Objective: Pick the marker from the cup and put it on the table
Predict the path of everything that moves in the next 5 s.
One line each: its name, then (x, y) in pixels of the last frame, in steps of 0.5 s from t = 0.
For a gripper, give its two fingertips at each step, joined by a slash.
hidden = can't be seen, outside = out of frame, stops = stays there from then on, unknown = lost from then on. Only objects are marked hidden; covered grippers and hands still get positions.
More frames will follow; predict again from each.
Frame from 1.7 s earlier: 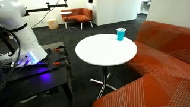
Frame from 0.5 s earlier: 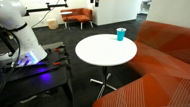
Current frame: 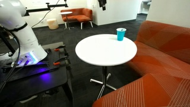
gripper: (105, 10)/(101, 7) (112, 11)/(110, 9) (113, 11)/(111, 9) (110, 17)/(109, 14) (110, 18)/(109, 15) (110, 20)/(110, 17) (113, 20)/(114, 17) (116, 23)/(117, 20) (117, 24)/(117, 21) (118, 24)/(116, 21) (118, 24)/(114, 20)

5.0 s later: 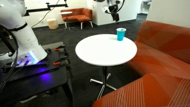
gripper: (118, 24)/(114, 20) (118, 25)/(114, 21) (119, 26)/(115, 23) (121, 28)/(117, 24) (122, 30)/(119, 26) (123, 30)/(119, 27) (123, 30)/(120, 27) stops

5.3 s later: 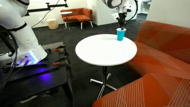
dark marker: (121, 34) (120, 34) (120, 34) (119, 32) (117, 29) (115, 26) (112, 23) (108, 22) (103, 23) (97, 27) (98, 30)
blue plastic cup: (121, 34) (121, 34) (121, 34) (119, 34) (118, 34) (117, 34) stops
gripper: (123, 29)/(121, 28) (122, 29)/(121, 29) (122, 29)/(121, 29) (120, 28)/(120, 27) (119, 25)/(119, 25) (116, 20)/(116, 20) (113, 16)/(113, 16) (108, 15)/(108, 14) (102, 16)/(102, 16) (97, 20)/(96, 20) (99, 22)/(99, 22)

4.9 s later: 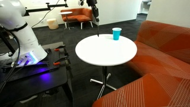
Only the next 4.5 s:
dark marker: (98, 29) (100, 32) (101, 33) (101, 33) (103, 36) (106, 38) (105, 40) (105, 44) stops
gripper: (98, 21)/(98, 21) (101, 25)/(101, 25) (100, 26)/(100, 26) (101, 27)/(100, 27) (103, 29)/(103, 30) (105, 32)/(105, 32) (105, 33)/(103, 33) (107, 31)/(101, 32) (108, 25)/(100, 27) (107, 20)/(98, 23)

